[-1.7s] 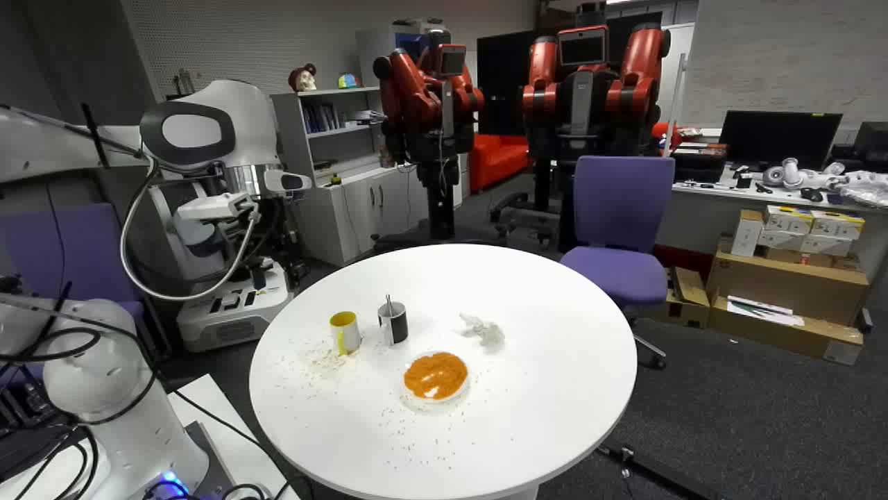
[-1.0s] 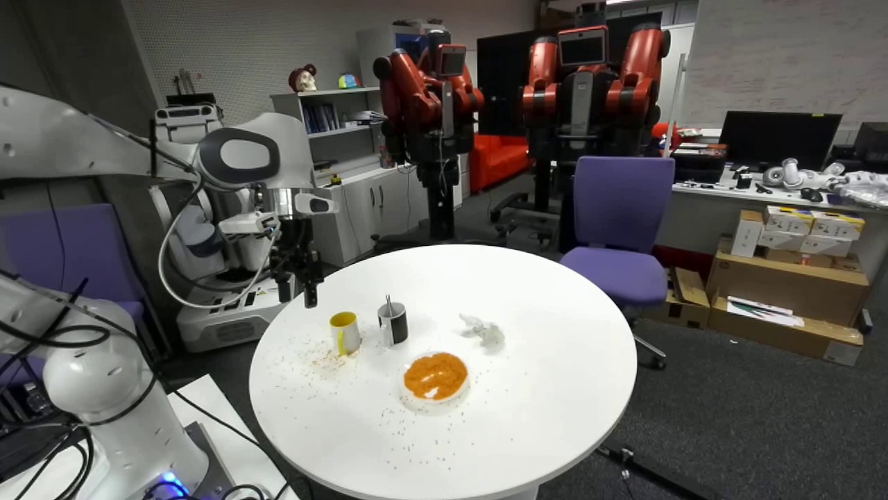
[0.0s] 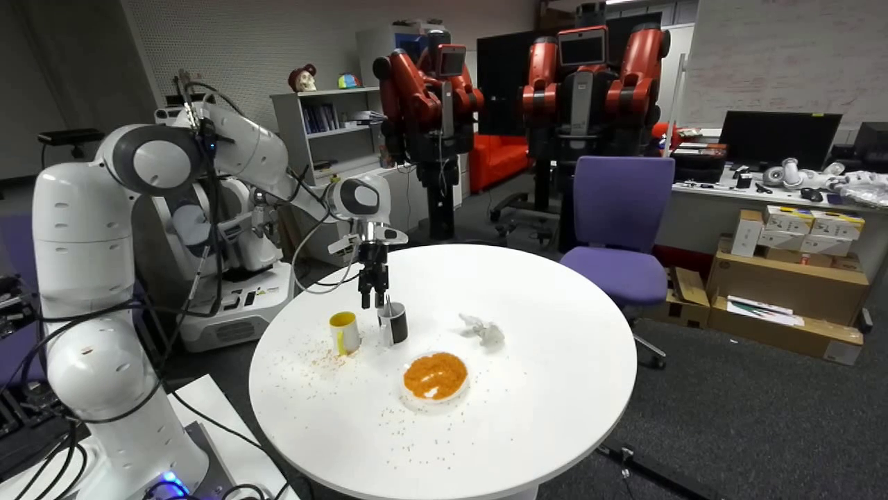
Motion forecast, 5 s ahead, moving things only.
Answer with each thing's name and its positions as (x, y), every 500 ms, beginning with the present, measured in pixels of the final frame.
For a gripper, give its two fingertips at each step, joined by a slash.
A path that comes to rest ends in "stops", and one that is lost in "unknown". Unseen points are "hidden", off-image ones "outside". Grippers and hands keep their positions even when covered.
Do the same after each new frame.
gripper: (380, 309)/(367, 309) (396, 285)/(383, 283) (394, 274)/(381, 272) (397, 278)/(385, 275) (398, 288)/(390, 280) (391, 296)/(384, 288) (390, 297)/(384, 290) (389, 302)/(385, 296) stops

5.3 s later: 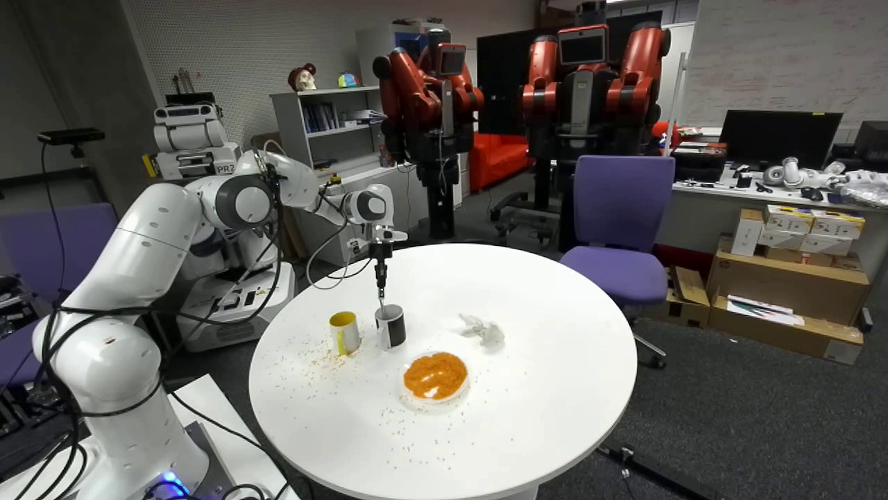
metal spoon: (384, 311) (391, 292) (401, 261) (394, 259) (370, 292) (356, 314) (375, 328) (389, 334) (388, 334) (398, 353) (401, 358)
gripper: (382, 300)/(382, 300) (389, 280)/(389, 280) (397, 246)/(397, 246) (393, 244)/(392, 244) (372, 277)/(371, 277) (361, 290)/(361, 290) (381, 307)/(380, 307) (382, 308)/(382, 308) (371, 300)/(371, 301) (389, 332)/(388, 332) (391, 334)/(390, 335)

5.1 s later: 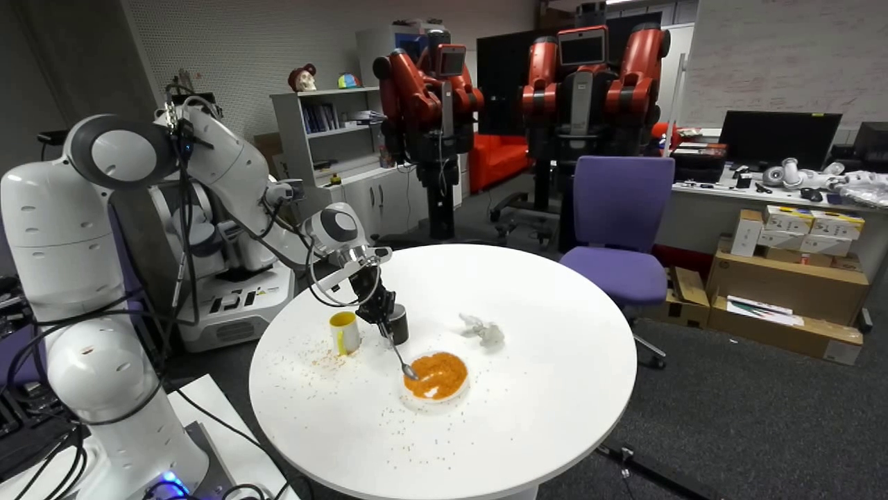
metal spoon: (401, 358) (402, 360) (402, 362) (406, 362) (409, 361) (412, 360) (414, 357) (418, 357) (424, 357) (431, 358) (441, 357)
gripper: (390, 336)/(390, 336) (392, 340)/(391, 340) (395, 340)/(394, 340) (398, 340)/(398, 340) (401, 340)/(401, 340) (406, 338)/(406, 338) (408, 336)/(407, 336) (411, 336)/(411, 336) (417, 337)/(416, 337) (424, 338)/(423, 339) (434, 341)/(433, 341)

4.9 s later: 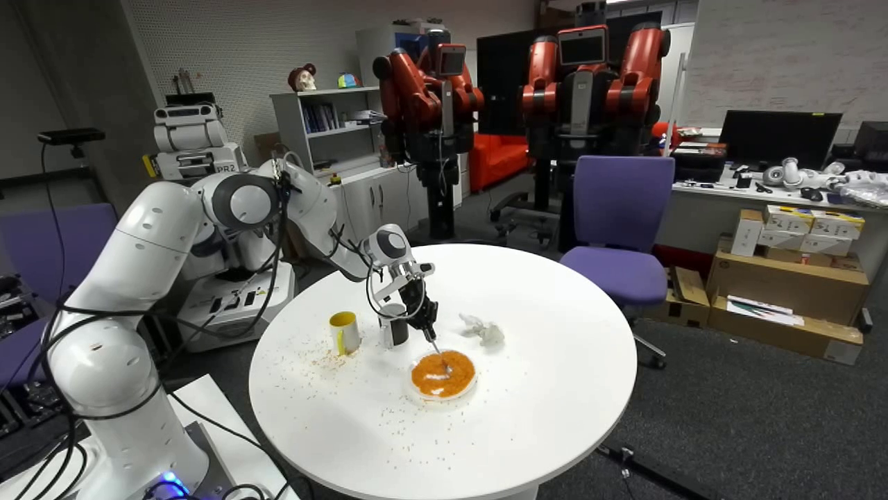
metal spoon: (441, 357) (439, 355) (436, 353) (438, 353) (441, 353) (444, 353) (444, 353) (440, 345) (441, 341) (442, 334) (438, 326)
gripper: (433, 340)/(433, 341) (432, 340)/(432, 340) (428, 338)/(428, 338) (427, 339)/(427, 340) (428, 340)/(428, 341) (433, 337)/(433, 338) (434, 336)/(433, 337) (430, 332)/(430, 332) (430, 326)/(430, 327) (429, 319)/(428, 319) (424, 309)/(424, 310)

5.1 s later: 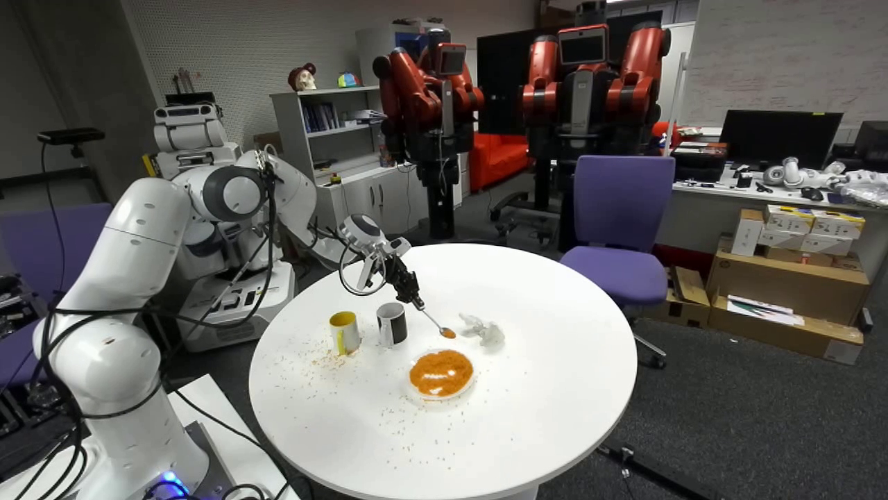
metal spoon: (437, 325) (430, 318) (422, 310) (416, 304) (411, 293) (404, 285) (396, 284) (388, 285) (381, 289) (377, 294) (376, 297)
gripper: (423, 308)/(423, 309) (415, 301)/(415, 301) (407, 295)/(407, 295) (402, 290)/(401, 291) (397, 278)/(397, 278) (389, 273)/(388, 273) (380, 272)/(380, 272) (374, 271)/(373, 272) (367, 275)/(367, 276) (362, 280)/(362, 281) (362, 283)/(362, 284)

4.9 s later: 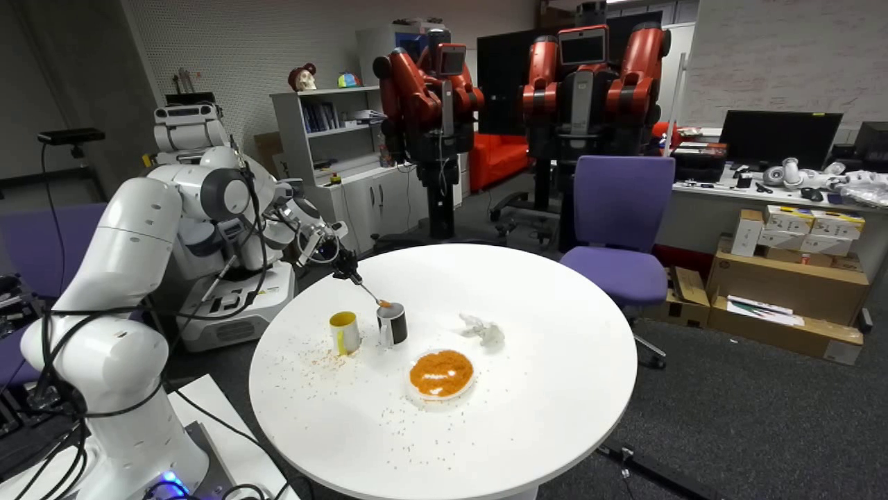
metal spoon: (375, 296) (379, 298) (381, 300) (382, 300) (382, 291) (378, 285) (377, 287) (381, 298) (385, 309) stops
gripper: (361, 283)/(361, 283) (367, 284)/(366, 285) (371, 285)/(371, 285) (372, 286)/(372, 286) (374, 277)/(373, 277) (371, 269)/(370, 269) (372, 273)/(371, 273) (378, 282)/(378, 282) (384, 292)/(382, 292) (389, 285)/(374, 287) (383, 267)/(359, 271)

